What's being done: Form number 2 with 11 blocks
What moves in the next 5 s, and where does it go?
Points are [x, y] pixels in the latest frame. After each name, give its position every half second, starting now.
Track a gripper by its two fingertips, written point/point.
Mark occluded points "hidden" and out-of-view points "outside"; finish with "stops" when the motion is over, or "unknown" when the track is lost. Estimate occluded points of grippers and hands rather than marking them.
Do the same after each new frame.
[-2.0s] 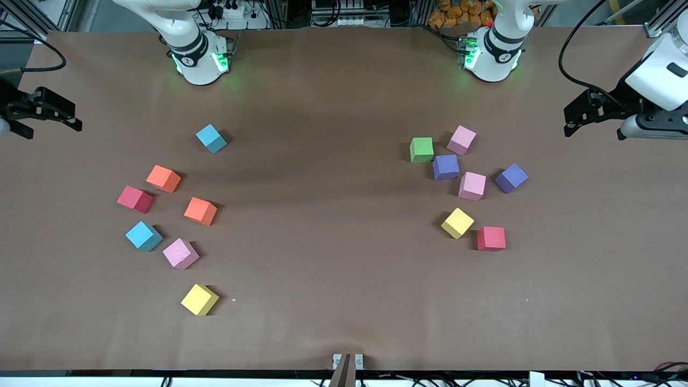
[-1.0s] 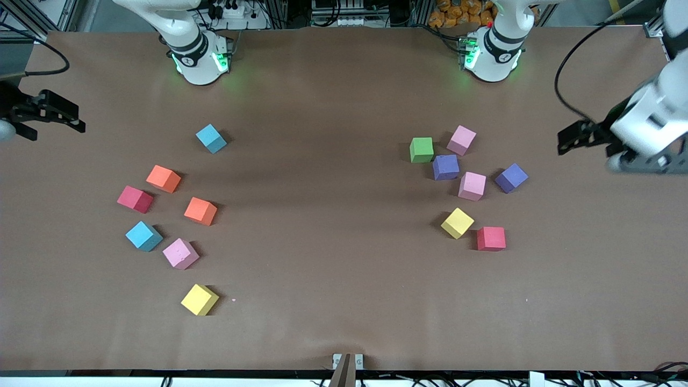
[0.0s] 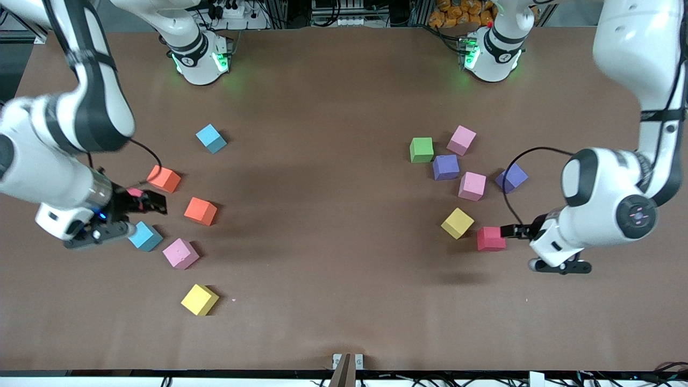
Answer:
red cube: [491, 239] [491, 239] [491, 239] [492, 240] [492, 241] [496, 237] [489, 226] [478, 213] [467, 200] [457, 187] [455, 185]
robot's left gripper: [504, 236]/[536, 236] [483, 243]/[513, 244] [479, 241]/[509, 243] [477, 239]/[506, 240] [481, 240]/[499, 241] [488, 241]/[508, 238] [480, 230]/[498, 223] [466, 202]/[484, 192] [446, 193]/[461, 181] stops
robot's right gripper: [128, 220]/[163, 211] [162, 237]/[191, 223] [187, 228]/[213, 210] [186, 222]/[207, 200] [188, 224]/[205, 200] [190, 224]/[205, 200] [191, 224]/[205, 201] [195, 224]/[204, 209] [192, 223]/[201, 208] [189, 214]/[197, 198] [194, 212]/[202, 197]

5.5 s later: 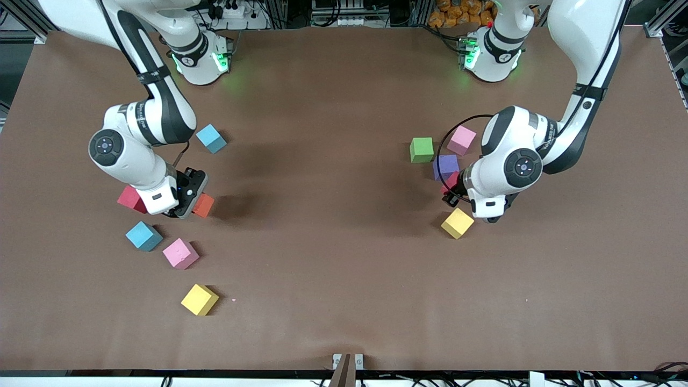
red cube: [456, 186] hidden hidden hidden [326, 121] stops
orange cube: [200, 204] [196, 205] [193, 205] [192, 204] [192, 203] [192, 203] [197, 201] [206, 197] [219, 188] [238, 172] [257, 155]
robot's left gripper: [447, 196]/[459, 181] [426, 186]/[437, 171] [360, 149]/[375, 138] [321, 126]/[338, 123] [312, 112]/[329, 112] [316, 121]/[332, 122] [317, 123]/[335, 125] [309, 123]/[335, 125] [339, 141]/[368, 138] [390, 149]/[417, 143] [414, 152]/[441, 147]
robot's right gripper: [192, 211]/[200, 195] [183, 211]/[192, 196] [182, 211]/[191, 196] [182, 211]/[191, 195] [183, 210]/[192, 194] [183, 210]/[192, 194] [183, 209]/[192, 194] [192, 206]/[200, 190] [212, 198]/[219, 181] [227, 186]/[232, 168] [250, 170]/[252, 154]

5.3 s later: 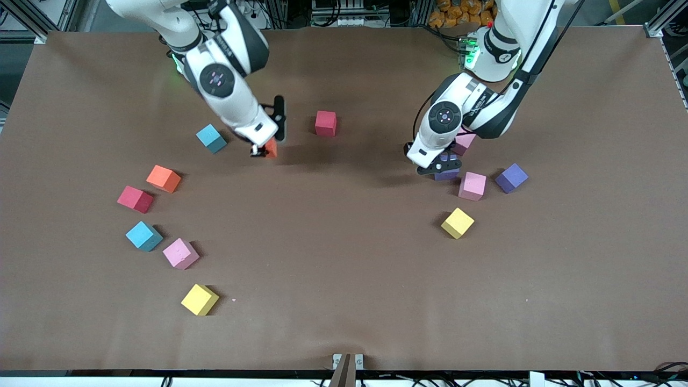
orange cube: [268, 146] [280, 140] [293, 134] [303, 129] [305, 127] stops
green cube: hidden hidden hidden hidden hidden hidden hidden [397, 148] [396, 148] [395, 147] [383, 140]
robot's left gripper: [413, 154]/[440, 149] [409, 151]/[436, 146] [409, 152]/[432, 148] [410, 154]/[425, 148] [390, 143]/[403, 133] [385, 145]/[394, 132] [390, 154]/[396, 140] [391, 154]/[396, 140] [390, 154]/[395, 139] [390, 153]/[394, 139] [385, 151]/[389, 136]
robot's right gripper: [265, 152]/[265, 136] [293, 127]/[294, 112] [297, 128]/[299, 113] [300, 135]/[302, 121] [305, 132]/[306, 117] [307, 129]/[308, 115] stops

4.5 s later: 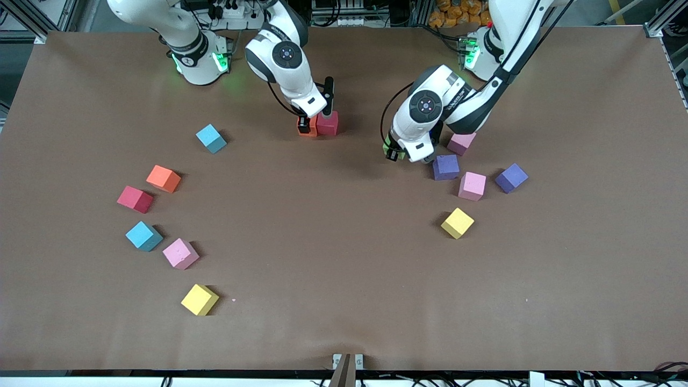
green cube: [396, 147] [383, 140] [370, 132] [359, 126] [353, 123] [350, 121] [350, 123] [347, 124] stops
robot's left gripper: [390, 154]/[394, 139] [386, 151]/[389, 136] [368, 141]/[370, 126] [354, 135]/[356, 120] [348, 130]/[349, 115] [346, 128]/[347, 114] [345, 130]/[345, 116] [341, 133]/[341, 119] [340, 135]/[340, 121] [341, 138]/[341, 116] [343, 137]/[342, 112]
robot's right gripper: [307, 130]/[309, 110] [307, 132]/[309, 110] [273, 133]/[280, 107] [195, 167]/[210, 139] [155, 193]/[179, 168] [144, 228]/[173, 208] [154, 253]/[182, 235] [164, 259]/[189, 242] [169, 264]/[193, 245] [175, 264]/[191, 251] [174, 261]/[189, 249]

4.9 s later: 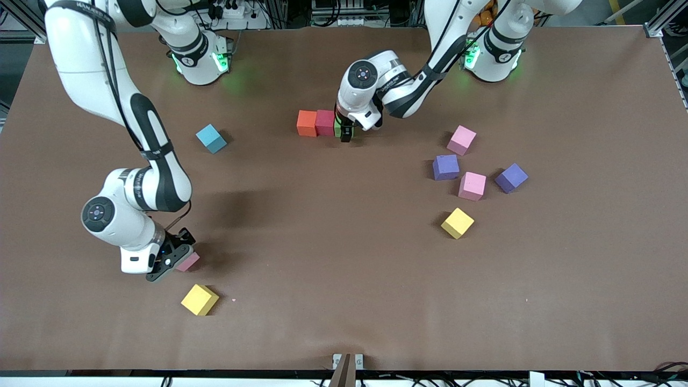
pink cube: [183, 257] [203, 245] [223, 234] [262, 214] [311, 190] [332, 173] [340, 159] [343, 152] [341, 150] [340, 147] [343, 143]
robot's left gripper: [343, 137]/[342, 113] [345, 139]/[344, 113] [373, 168]/[373, 141] [437, 216]/[430, 187] [477, 234]/[461, 207] [475, 238]/[455, 216] [473, 238]/[453, 216] [475, 233]/[454, 212] [469, 230]/[449, 208] stops
robot's right gripper: [175, 264]/[190, 251] [180, 250]/[196, 238] [205, 241]/[221, 231] [260, 217]/[277, 211] [303, 192]/[321, 190] [327, 169]/[344, 169] [334, 156]/[351, 157] [332, 153]/[349, 154] [331, 149]/[347, 150] [332, 147]/[349, 148] [335, 142]/[352, 143]

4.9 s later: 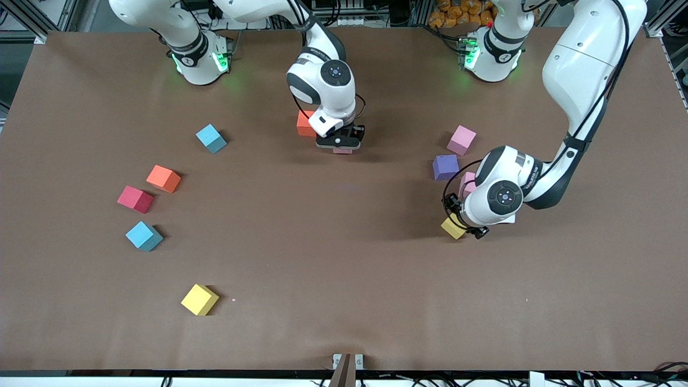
yellow cube: [457, 223] [455, 223] [446, 222] [423, 216] [413, 208] [403, 206] hidden hidden hidden hidden hidden
robot's left gripper: [468, 230]/[448, 209] [464, 227]/[451, 213] [456, 228]/[444, 212] [430, 222]/[424, 205] [417, 218]/[418, 200] [404, 217]/[411, 200] [371, 203]/[385, 191] [346, 177]/[363, 175] [338, 172]/[356, 171] stops
robot's right gripper: [334, 143]/[351, 144] [334, 143]/[350, 144] [333, 144]/[349, 145] [329, 145]/[351, 146] [329, 147]/[353, 149] [305, 152]/[335, 154] [230, 199]/[262, 196] [195, 243]/[227, 232] [173, 280]/[201, 259] [176, 297]/[202, 274] [180, 311]/[205, 287]

